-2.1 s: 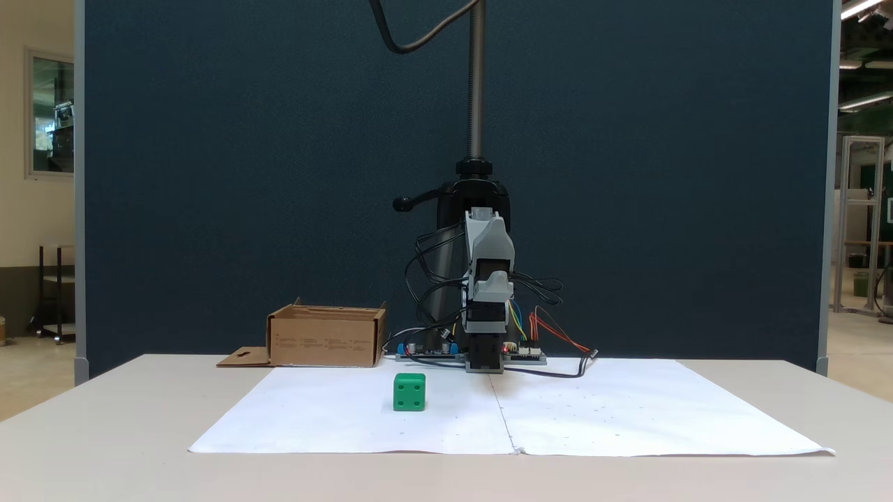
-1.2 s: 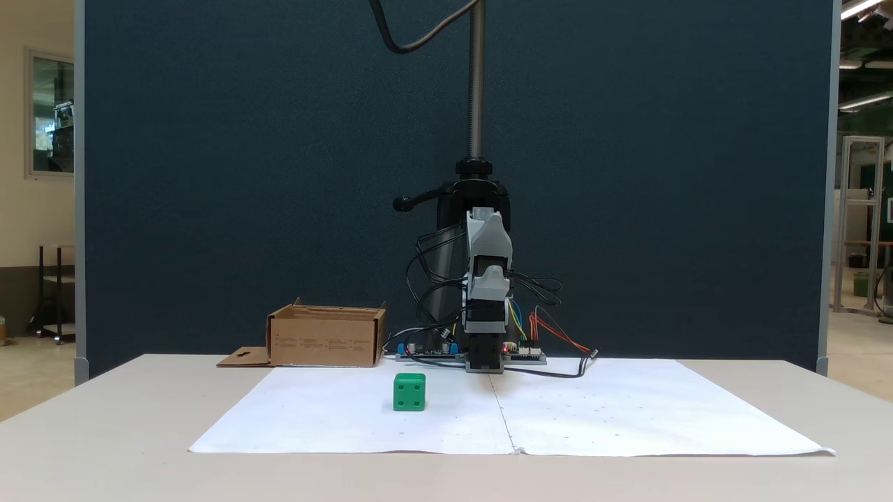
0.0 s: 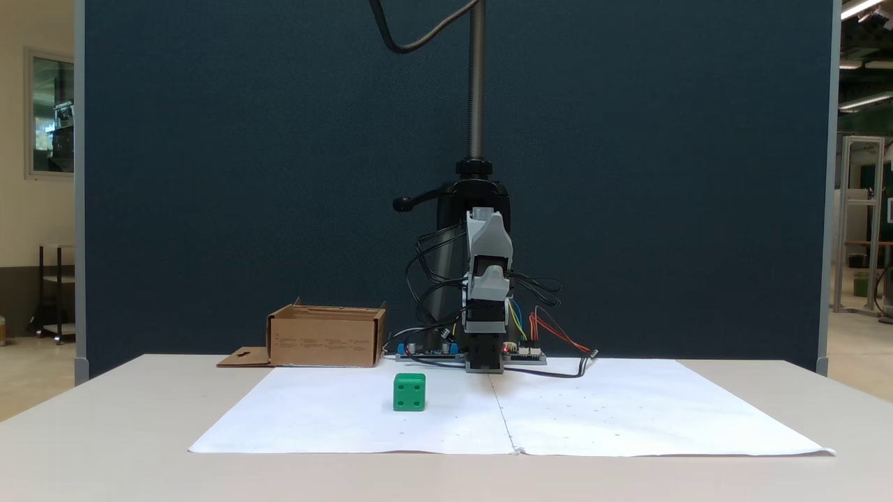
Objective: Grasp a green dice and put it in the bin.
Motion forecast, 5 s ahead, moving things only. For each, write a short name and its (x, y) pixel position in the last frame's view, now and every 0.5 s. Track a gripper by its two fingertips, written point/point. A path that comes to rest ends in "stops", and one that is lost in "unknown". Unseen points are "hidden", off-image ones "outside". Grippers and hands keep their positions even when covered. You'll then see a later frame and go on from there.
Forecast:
gripper: (498, 198)/(498, 232) (503, 179)/(502, 223) (505, 184)/(503, 233) (513, 244)/(509, 275) (517, 274)/(511, 287) (491, 285)/(490, 295) (469, 306)/(470, 310) (427, 307)/(438, 312) (415, 325)/(422, 325) (413, 327)/(420, 327) (401, 344)/(409, 350)

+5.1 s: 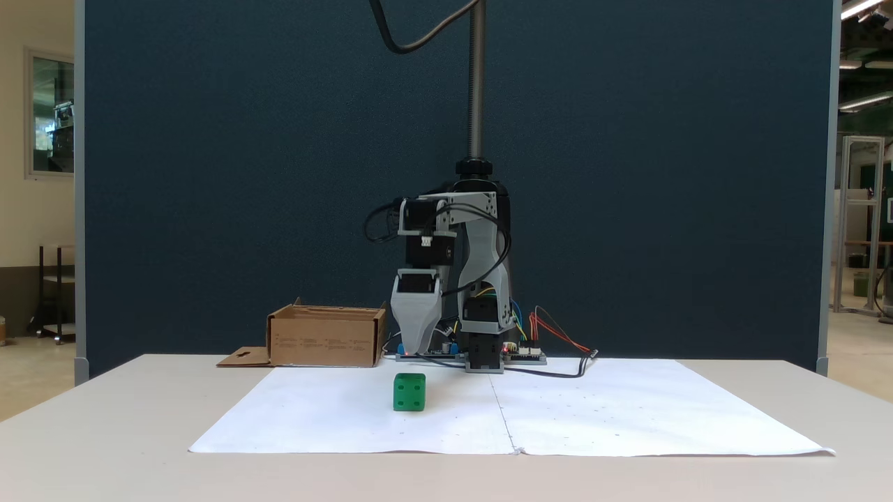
green dice: (409, 392) (409, 392) (409, 392) (409, 392) (409, 392) (409, 392) (409, 392) (409, 392) (414, 377) (426, 341) (438, 305)
gripper: (403, 348)/(410, 353) (392, 358)/(404, 360) (394, 359)/(400, 360) (398, 365)/(403, 364) (393, 364)/(398, 366) (391, 383)/(397, 381) (389, 410)/(395, 405) (390, 417)/(394, 412) (393, 416)/(395, 413) (418, 370)/(419, 370) (419, 316)/(425, 320)

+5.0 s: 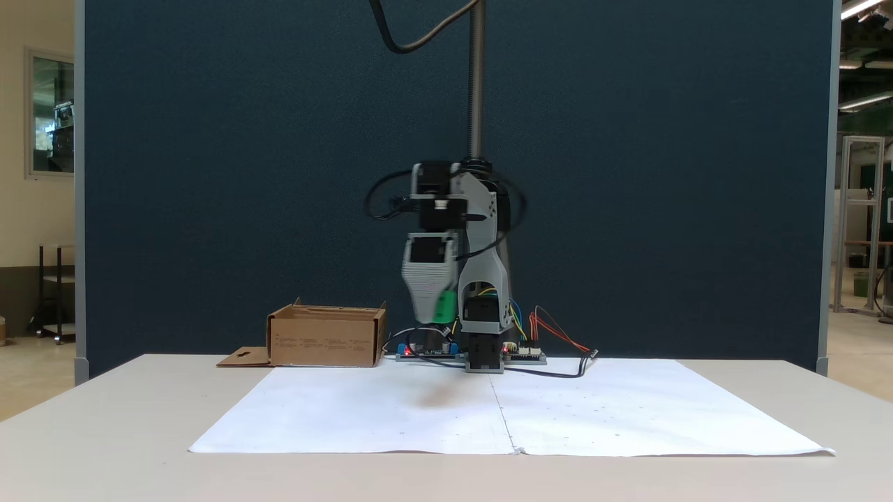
green dice: (438, 305) (374, 283) (323, 270) (324, 286) hidden hidden hidden hidden hidden hidden hidden
gripper: (419, 316)/(425, 320) (293, 260)/(310, 270) (283, 270)/(300, 277) (273, 286)/(304, 296) (242, 228)/(274, 253) (334, 169)/(354, 212) (467, 242)/(469, 281) (495, 254)/(494, 297) (499, 292)/(497, 334) (497, 263)/(496, 307) (495, 210)/(495, 249)

